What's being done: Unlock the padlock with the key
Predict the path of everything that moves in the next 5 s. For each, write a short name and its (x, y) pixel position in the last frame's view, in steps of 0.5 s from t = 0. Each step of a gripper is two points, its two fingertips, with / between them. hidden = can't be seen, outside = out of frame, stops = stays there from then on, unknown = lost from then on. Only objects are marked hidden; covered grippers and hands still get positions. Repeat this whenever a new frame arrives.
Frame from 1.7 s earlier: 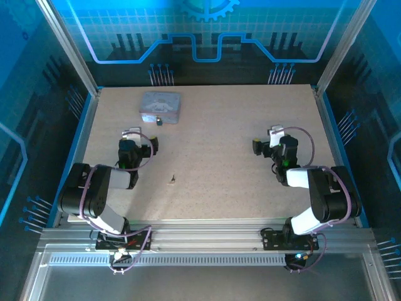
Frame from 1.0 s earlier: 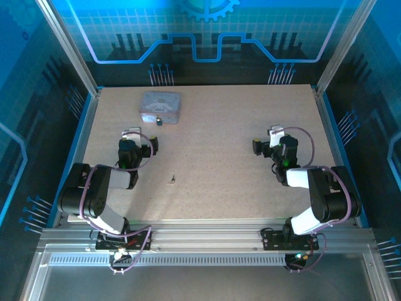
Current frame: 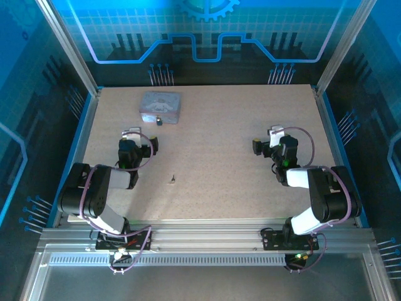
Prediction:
small keys on a ring: (172, 180) (172, 180) (172, 180) (172, 180) hidden hidden hidden hidden hidden hidden (194, 169)
robot's left gripper: (131, 138)/(152, 137) (128, 137)/(149, 136) (135, 135)/(152, 132) (160, 181)/(168, 180) (168, 183)/(172, 183) (170, 181)/(174, 181) (170, 180)/(175, 180) (174, 179)/(174, 179) (181, 177)/(181, 177) (189, 173)/(189, 173) (193, 171)/(193, 171)
robot's right gripper: (257, 139)/(278, 136) (262, 137)/(283, 135) (253, 129)/(272, 129) (219, 151)/(237, 150) (213, 163)/(230, 163) (212, 165)/(228, 165) (211, 166)/(228, 166) (211, 165)/(227, 167) (210, 166)/(224, 171) (202, 163)/(212, 168) (198, 162)/(204, 166)

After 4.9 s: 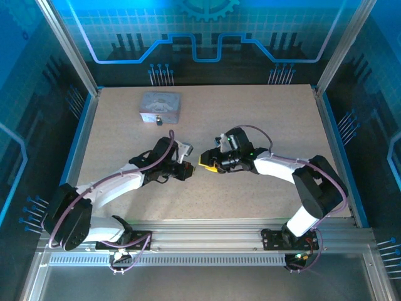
small keys on a ring: (194, 169) (194, 168) (195, 167) (195, 166) (199, 158) (204, 145) (197, 146) (193, 147) (192, 149) stops
robot's left gripper: (192, 171)/(192, 171) (194, 171)/(194, 171) (193, 170)/(193, 170) (193, 169)/(193, 169) (185, 165)/(198, 170) (182, 153)/(196, 164) (188, 140)/(194, 148) (190, 145)/(192, 148) stops
robot's right gripper: (199, 163)/(205, 167) (195, 161)/(200, 164) (194, 161)/(196, 163) (195, 163)/(195, 163) (199, 152)/(199, 152) (203, 136)/(203, 136) (196, 140)/(196, 140) (193, 138)/(193, 138) (190, 142)/(190, 142) (188, 142)/(192, 135) (192, 142)/(195, 141)

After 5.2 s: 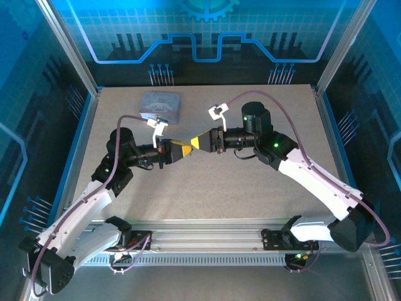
small keys on a ring: (191, 150) (191, 149) (192, 148) (192, 148) (191, 148) (191, 148) (191, 148) (191, 147) (177, 138) (162, 128) (152, 122)
robot's left gripper: (190, 148)/(190, 148) (191, 148)/(191, 148) (190, 146)/(191, 148) (187, 144)/(191, 150) (190, 146)/(191, 148) (190, 147)/(191, 149) (190, 146)/(191, 148) (190, 146)/(191, 148) (190, 147)/(190, 147) (179, 140)/(179, 140) (142, 110)/(142, 110)
robot's right gripper: (193, 142)/(195, 141) (192, 143)/(193, 142) (192, 143)/(192, 143) (192, 140)/(192, 140) (192, 139)/(192, 139) (192, 139)/(192, 139) (192, 140)/(192, 140) (191, 140)/(191, 140) (191, 139)/(191, 139) (199, 130)/(206, 128) (187, 112)/(197, 114)

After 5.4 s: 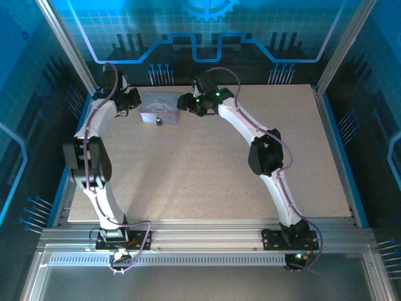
small keys on a ring: hidden hidden hidden hidden hidden hidden hidden (176, 155) (175, 164) (176, 165) (178, 166)
blue-grey tin box: (160, 107) (161, 107) (164, 106) (175, 111) (195, 127) (213, 142) stops
small dark padlock: (159, 121) (159, 121) (164, 120) (176, 125) (195, 142) (212, 157) (213, 159) hidden hidden hidden hidden
robot's left gripper: (137, 102)/(137, 102) (133, 107)/(133, 107) (141, 110)/(141, 110) (153, 114)/(153, 114) (172, 133)/(172, 133) (194, 140)/(194, 140) (178, 140)/(178, 140) (174, 160)/(174, 160) (173, 169)/(173, 169) stops
robot's right gripper: (179, 107)/(189, 111) (177, 112)/(187, 117) (174, 107)/(182, 112) (185, 109)/(191, 111) (206, 131)/(212, 133) (228, 147)/(238, 150) (230, 151)/(244, 153) (209, 167)/(219, 167) (208, 166)/(216, 167) (210, 160)/(218, 161) (211, 156)/(215, 157)

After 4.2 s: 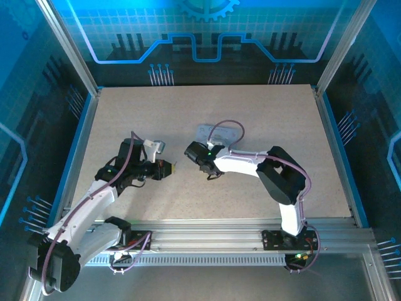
small keys on a ring: (175, 165) (177, 166) (179, 166) (182, 167) (193, 169) (197, 168) (198, 164) (200, 163) stops
blue-grey tin box: (217, 143) (215, 142) (214, 141) (212, 140) (209, 141) (208, 142) stops
robot's left gripper: (173, 168)/(173, 168) (174, 167)/(174, 167) (174, 167)/(174, 167) (183, 171)/(183, 171) (193, 172)/(193, 172) (198, 171)/(198, 171) (198, 165)/(198, 165) (198, 166)/(198, 166) (199, 164)/(199, 164) stops
robot's right gripper: (210, 163)/(218, 164) (210, 158)/(218, 159) (211, 156)/(215, 157) (208, 157)/(212, 157) (204, 157)/(208, 158) stops

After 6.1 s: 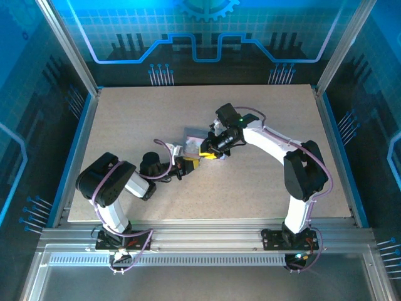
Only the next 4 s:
small keys on a ring: (200, 159) (200, 158) (202, 157) (203, 161) (202, 164) (201, 168) (200, 171) stops
small dark padlock: (203, 156) (203, 155) (204, 155) (205, 159) (204, 162) (203, 164) hidden hidden hidden
robot's left gripper: (198, 161)/(198, 161) (198, 159)/(198, 159) (201, 157)/(201, 157) (201, 161)/(201, 161) (200, 170)/(200, 170) (199, 171)/(199, 171) stops
robot's right gripper: (201, 155)/(204, 156) (201, 154)/(204, 155) (202, 153)/(205, 155) (202, 157)/(206, 159) (199, 162)/(212, 166) (202, 163)/(215, 168) (198, 164)/(209, 169) (197, 168)/(206, 172) (200, 168)/(203, 170)

